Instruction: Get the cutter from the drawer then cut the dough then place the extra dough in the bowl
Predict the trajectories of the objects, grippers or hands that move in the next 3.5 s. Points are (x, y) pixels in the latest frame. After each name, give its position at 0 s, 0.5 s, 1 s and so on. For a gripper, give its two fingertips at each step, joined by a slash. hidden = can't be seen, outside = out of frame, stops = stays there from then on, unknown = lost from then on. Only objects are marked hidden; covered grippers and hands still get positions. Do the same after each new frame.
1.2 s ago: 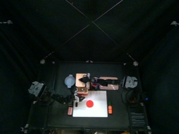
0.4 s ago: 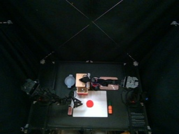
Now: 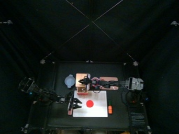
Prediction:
left gripper: (82, 103)/(82, 107) (77, 93)/(77, 97) stops
right gripper: (78, 81)/(78, 82) (84, 87)/(84, 88) (82, 88)/(82, 90) stops

